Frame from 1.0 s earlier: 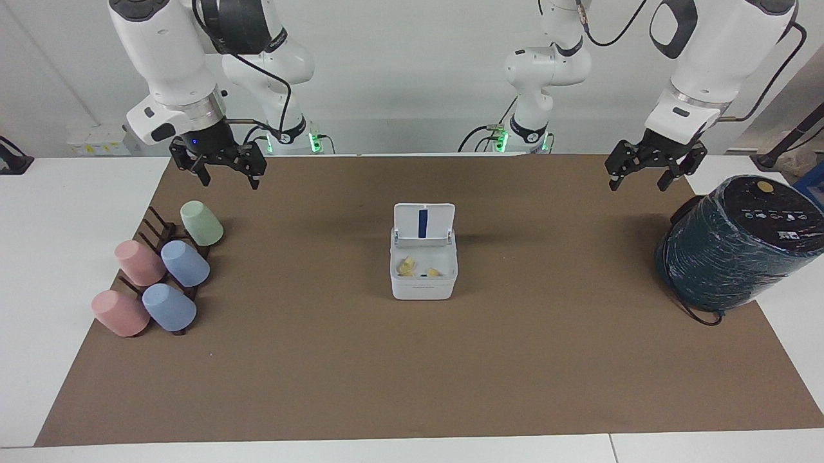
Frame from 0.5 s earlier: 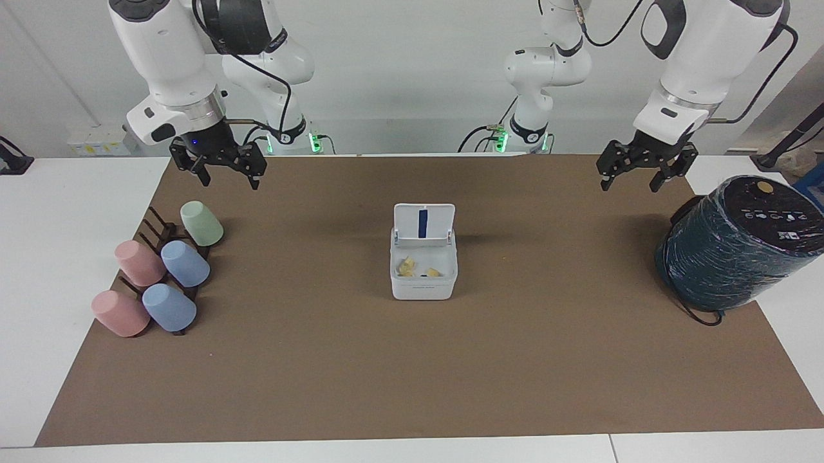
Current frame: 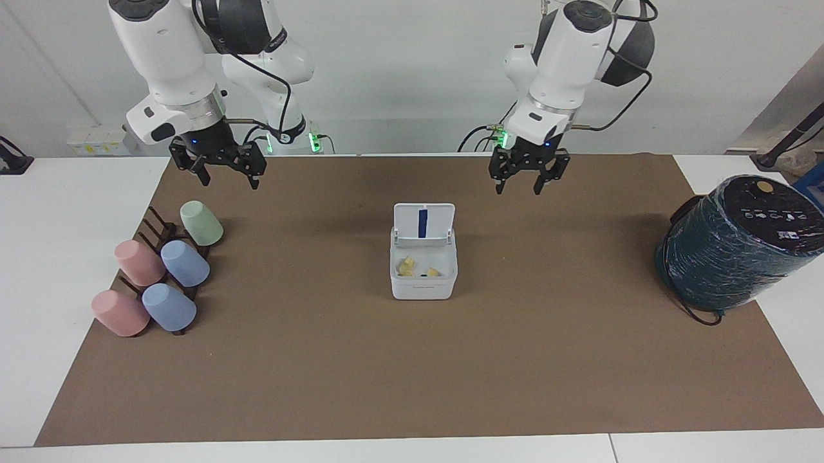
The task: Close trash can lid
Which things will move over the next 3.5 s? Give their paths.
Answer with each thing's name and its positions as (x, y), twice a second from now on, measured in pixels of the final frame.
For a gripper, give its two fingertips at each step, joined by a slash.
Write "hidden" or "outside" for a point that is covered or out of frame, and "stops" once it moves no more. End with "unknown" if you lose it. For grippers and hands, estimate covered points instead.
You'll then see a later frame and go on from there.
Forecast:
white trash can lid: (424, 223) (424, 223) (423, 231) (422, 242) (422, 251) stops
right gripper: (500, 193)/(537, 194) (447, 189)/(461, 189) (433, 222)/(445, 222) (427, 248)/(436, 249) (424, 265)/(430, 266) (422, 266)/(429, 268) (444, 253)/(457, 252) (545, 228)/(562, 228)

